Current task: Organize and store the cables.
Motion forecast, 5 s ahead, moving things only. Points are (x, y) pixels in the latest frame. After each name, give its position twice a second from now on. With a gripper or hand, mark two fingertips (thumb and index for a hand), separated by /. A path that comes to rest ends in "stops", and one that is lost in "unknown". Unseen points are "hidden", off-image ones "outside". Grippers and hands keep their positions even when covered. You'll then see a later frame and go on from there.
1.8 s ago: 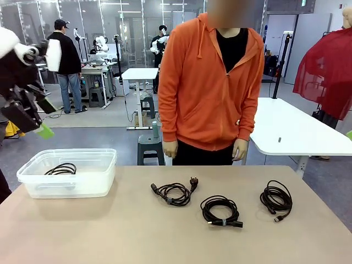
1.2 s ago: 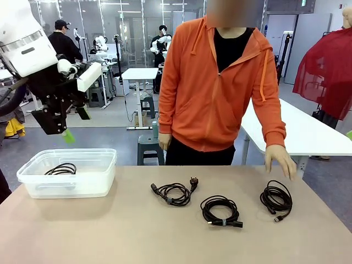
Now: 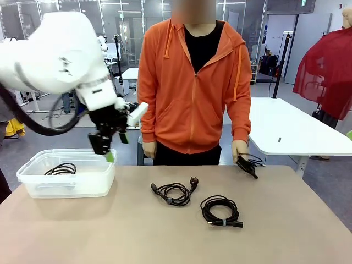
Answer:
black power cord with plug: (175, 193) (175, 193) (175, 193) (175, 193) (175, 193) (175, 193) (175, 193) (175, 193) (175, 190) (173, 186) (157, 174)
coiled black USB cable: (249, 164) (222, 140) (215, 119) (212, 114) (211, 111) (210, 112) (211, 109) (211, 101) (207, 99) stops
hand on the left: (155, 155)/(153, 158) (159, 160)/(157, 163) (190, 133)/(193, 141) (201, 117)/(205, 126) (208, 108)/(211, 117) (208, 108)/(208, 118) (210, 104)/(208, 116) (208, 96)/(208, 107) (204, 94)/(206, 105) (201, 91)/(204, 102) (201, 91)/(204, 103)
hand on the right: (235, 160)/(242, 162) (218, 133)/(224, 134) (210, 112)/(215, 116) (213, 105)/(212, 110) (215, 102)/(211, 107) (216, 104)/(210, 109) (216, 103)/(211, 107) (222, 96)/(213, 106) (214, 92)/(209, 103) (215, 88)/(209, 100) (221, 89)/(212, 101)
robot's left gripper: (108, 160)/(123, 142) (137, 167)/(149, 152) (153, 182)/(163, 166) (159, 191)/(167, 175) (160, 194)/(168, 178) (163, 206)/(171, 190) (168, 208)/(173, 196) (170, 206)/(173, 198) (171, 203)/(172, 200) (172, 191)/(173, 188) (166, 189)/(167, 186)

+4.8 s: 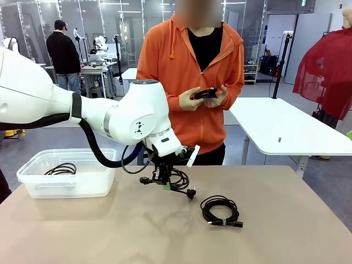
black power cord with plug: (171, 181) (136, 162) (102, 144) (67, 125) (62, 124) (57, 123) (48, 126) (45, 140) (55, 156) (61, 164) (67, 169)
coiled black USB cable: (205, 94) (208, 101) (210, 109) (212, 116) hidden hidden hidden hidden hidden (256, 117) (253, 117)
small grey cable tie: (279, 140) (279, 140) (279, 140) (279, 140) (279, 140) (279, 140) (279, 140) (278, 141) (278, 141) (264, 141) (248, 132)
hand on the left: (200, 88)/(203, 100) (203, 96)/(206, 107) (207, 104)/(208, 114) (210, 113)/(211, 121) (228, 113)/(228, 121) (246, 113)/(246, 120) (266, 124)/(268, 127) (274, 142)/(279, 141) (271, 142)/(275, 142) (263, 140)/(267, 140) (250, 128)/(252, 130)
hand on the right: (222, 86)/(212, 98) (220, 94)/(212, 105) (217, 102)/(212, 113) (215, 111)/(212, 120) outside outside outside outside (262, 112)/(260, 117) (263, 112)/(260, 117) (262, 112)/(256, 119)
robot's left gripper: (167, 188)/(169, 185) (161, 176)/(162, 174) (123, 137)/(124, 134) (75, 130)/(75, 127) (71, 133)/(70, 130) (71, 131)/(70, 129) (48, 126)/(47, 124) (46, 141)/(46, 139) (56, 160)/(56, 158) (58, 164)/(58, 159) (58, 167)/(57, 152)

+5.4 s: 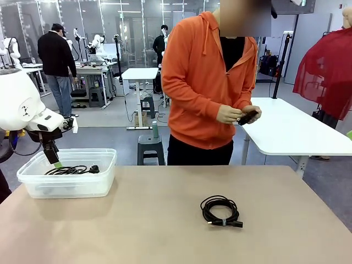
coiled black USB cable: (248, 117) (243, 113) (239, 108) (235, 105) (236, 110) (234, 113) (232, 117) (231, 120) (230, 120) (228, 119) (229, 116)
small grey cable tie: (238, 119) (234, 116) (230, 113) (228, 110) (229, 113) (229, 115) (227, 118) (227, 119) (228, 117) (225, 116) (226, 111)
hand on the left: (241, 112)/(242, 116) (237, 110)/(235, 115) (232, 108)/(229, 113) (229, 107)/(226, 113) (228, 111)/(225, 116) (228, 113)/(224, 118) (227, 116)/(224, 125) (226, 115)/(221, 124) (225, 113)/(221, 122) (223, 112)/(218, 119) (225, 108)/(219, 114)
hand on the right: (256, 109)/(251, 119) (253, 104)/(246, 115) (248, 98)/(242, 110) (242, 94)/(238, 107) (244, 99)/(239, 111) (242, 103)/(237, 114) (244, 112)/(236, 120) (243, 118)/(234, 123) (242, 122)/(232, 123) (239, 119)/(230, 120) (230, 112)/(227, 114)
robot's left gripper: (57, 166)/(56, 152) (58, 166)/(56, 153) (58, 166)/(56, 153) (58, 166)/(56, 153) (58, 155)/(57, 142) (69, 103)/(63, 90) (92, 91)/(86, 73) (88, 98)/(83, 77) (90, 98)/(84, 77) (131, 116)/(134, 93) (181, 151)/(184, 132)

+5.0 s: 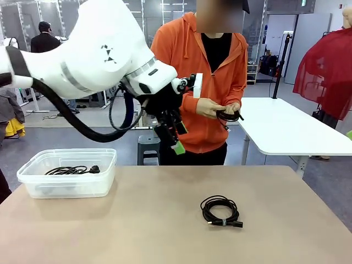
coiled black extension cable: (221, 211) (221, 211) (221, 211) (221, 211) (221, 211) (221, 211) (221, 211) (221, 211) (221, 211) (221, 211) (223, 199)
coiled black USB cable: (229, 116) hidden hidden hidden hidden hidden hidden (217, 107) (217, 109) (217, 111) hidden
small grey cable tie: (226, 111) hidden hidden hidden hidden hidden hidden (215, 105) (215, 107) (215, 109) hidden
hand on the left: (225, 108)/(219, 114) outside outside outside outside outside outside (216, 106)/(215, 109) (215, 108)/(213, 111) stops
hand on the right: (230, 112)/(227, 114) outside outside outside outside (217, 101)/(218, 106) (216, 101)/(218, 106) (215, 102)/(217, 106) (215, 104)/(217, 108) (215, 106)/(216, 109) outside
robot's left gripper: (181, 151)/(184, 132) (206, 153)/(205, 137) (221, 167)/(217, 152) (229, 174)/(224, 159) (227, 173)/(223, 159) (226, 197)/(222, 183) (222, 220)/(218, 205) (225, 228)/(221, 212) (225, 229)/(223, 221) (227, 226)/(225, 221) (226, 225)/(225, 222)

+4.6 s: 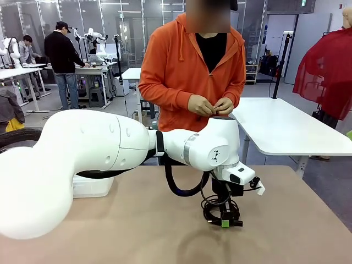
coiled black extension cable: (221, 211) (224, 197) (226, 177) (227, 172) (217, 168) (196, 161) (140, 149) (83, 135) (58, 133) stops
coiled black USB cable: (217, 111) hidden hidden hidden hidden hidden (244, 151) (245, 171) (248, 201) stops
small grey cable tie: (215, 109) hidden hidden hidden hidden hidden (252, 153) (258, 171) (262, 199) (262, 203) (262, 205)
hand on the left: (215, 111)/(212, 113) (215, 111)/(212, 114) (216, 111)/(214, 115) (218, 113)/(216, 116) outside outside (195, 151)/(191, 155) (158, 141)/(156, 146) (161, 140)/(159, 145) (162, 143)/(161, 147) (172, 152)/(170, 156)
hand on the right: (215, 106)/(216, 109) outside outside outside outside outside (257, 152)/(248, 151) (263, 174)/(253, 168) (265, 191)/(259, 198) (246, 168)/(246, 183) (220, 149)/(219, 155)
robot's left gripper: (226, 226)/(225, 222) (226, 224)/(225, 222) (229, 188)/(229, 186) (230, 185)/(229, 183) (230, 185)/(229, 182) (200, 173)/(201, 171) (140, 164)/(142, 161) (83, 150)/(84, 148) (60, 148)/(61, 146) (60, 149)/(61, 146) (58, 144)/(58, 142)

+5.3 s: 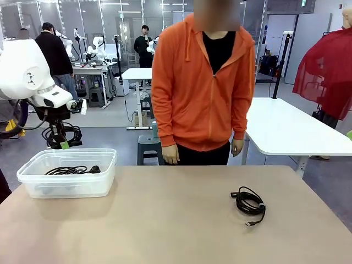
coiled black extension cable: (62, 136) (67, 152) (71, 167) stops
hand on the left: (179, 160)/(175, 163) (156, 163)/(153, 168) (158, 163)/(156, 167) (157, 156)/(155, 162) (163, 150)/(161, 154) (145, 156)/(142, 160) (117, 153)/(114, 158) (132, 157)/(130, 162) (132, 158)/(130, 163) (141, 161)/(139, 166) (140, 161)/(138, 166)
hand on the right: (233, 151)/(234, 156) (219, 140)/(221, 145) (222, 145)/(223, 149) (227, 156)/(225, 160) (226, 162)/(228, 166) (210, 157)/(211, 160) (183, 159)/(184, 163) (184, 158)/(186, 162) (193, 161)/(194, 164) (196, 162)/(199, 166) (197, 162)/(199, 166)
robot's left gripper: (65, 147)/(65, 145) (69, 160)/(69, 159) (72, 169)/(72, 165) (70, 169)/(69, 160) (69, 167)/(68, 158) (69, 167)/(68, 158) (75, 156)/(71, 146) (87, 125)/(81, 118) (80, 130)/(72, 120) stops

